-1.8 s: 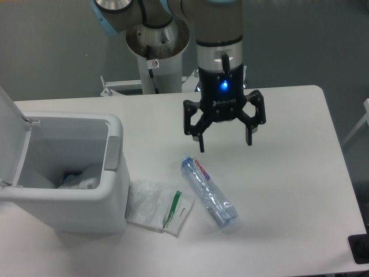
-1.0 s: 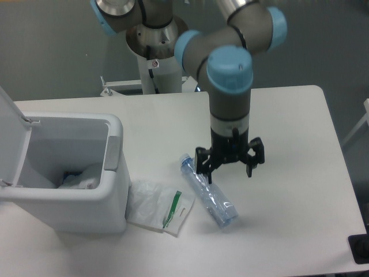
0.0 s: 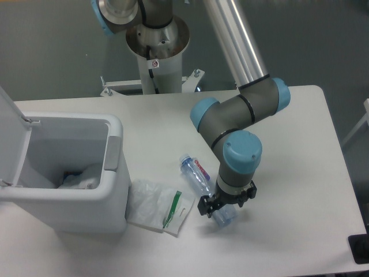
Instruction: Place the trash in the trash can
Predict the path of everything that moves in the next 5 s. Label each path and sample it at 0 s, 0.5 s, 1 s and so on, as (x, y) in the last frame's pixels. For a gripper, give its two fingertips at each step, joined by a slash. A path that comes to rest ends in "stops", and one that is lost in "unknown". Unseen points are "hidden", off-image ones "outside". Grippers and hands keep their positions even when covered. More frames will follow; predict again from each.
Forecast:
clear plastic bottle: (209, 192) (209, 192) (211, 192) (214, 192) (224, 209) (239, 239) (219, 213) (132, 132) (89, 127) (57, 129) (64, 156)
gripper: (239, 205)/(210, 214) (239, 210)/(212, 220) (233, 212)/(213, 220) (233, 213)/(213, 220) (261, 221)/(238, 230) (246, 221)/(227, 225) (231, 185)/(207, 187) (146, 92)/(117, 89) (72, 78)/(47, 70) (80, 111)/(49, 101) (98, 120)/(53, 106)

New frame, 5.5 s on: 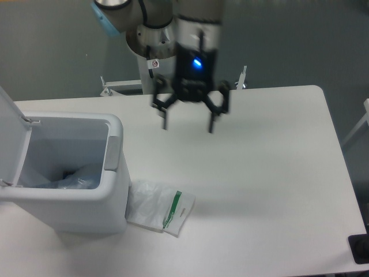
white plastic wrapper with green stripe: (159, 207) (159, 207) (159, 207) (159, 207) (159, 207) (159, 207) (157, 205) (153, 203) (157, 202) (175, 204) (200, 197)
gripper: (220, 130)/(179, 128) (238, 182)/(204, 175) (216, 213)/(185, 202) (194, 226)/(165, 213) (187, 228)/(158, 215) (181, 227)/(153, 213) (178, 226)/(153, 214) (169, 221)/(157, 214) (163, 215)/(161, 215) (193, 212)/(193, 212) (225, 201)/(225, 201)

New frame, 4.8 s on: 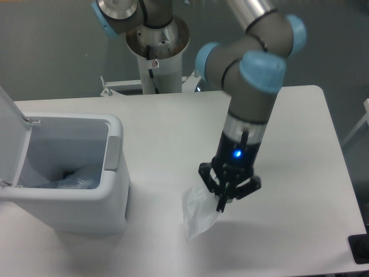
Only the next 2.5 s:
white plastic wrapper with green stripe: (204, 208) (193, 173) (147, 127) (100, 111) (79, 127) (77, 153)
gripper: (221, 210)/(221, 210) (217, 169)/(217, 169) (160, 97)/(160, 97) (84, 106)/(84, 106) (72, 127)/(72, 127) (77, 153)/(56, 136)

